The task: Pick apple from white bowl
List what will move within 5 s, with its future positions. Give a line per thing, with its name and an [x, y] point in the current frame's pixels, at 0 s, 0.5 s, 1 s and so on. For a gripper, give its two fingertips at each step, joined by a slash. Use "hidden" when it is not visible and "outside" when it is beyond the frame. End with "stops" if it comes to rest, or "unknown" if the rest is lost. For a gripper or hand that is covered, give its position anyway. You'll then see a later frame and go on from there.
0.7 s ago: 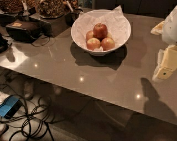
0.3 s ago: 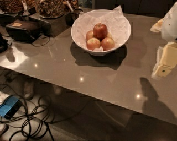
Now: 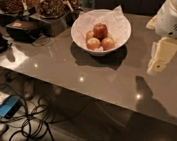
robot gripper: [150, 74]/[147, 27] [148, 72]/[145, 23] [138, 64]/[139, 20] [130, 53]/[133, 13] [120, 44]/[125, 9] [108, 37]/[116, 6] [101, 32]/[111, 5] [97, 28]/[108, 4] [93, 24]/[104, 4] [93, 23]/[104, 4] [95, 25]/[105, 6]

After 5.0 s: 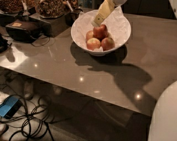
robot gripper: [95, 25]/[105, 6] [95, 27]/[105, 9] [95, 30]/[104, 12] [95, 33]/[104, 17] [95, 33]/[102, 18] [95, 32]/[101, 18] [95, 33]/[102, 20] [96, 35]/[102, 22] [96, 36]/[103, 23] [96, 37]/[102, 25] [96, 37]/[101, 25]

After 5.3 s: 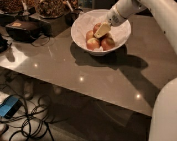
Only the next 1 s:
red apple: [100, 31] [99, 29] [96, 25]
robot gripper: [96, 37]/[101, 27] [95, 35]/[100, 25] [92, 31]/[96, 20]

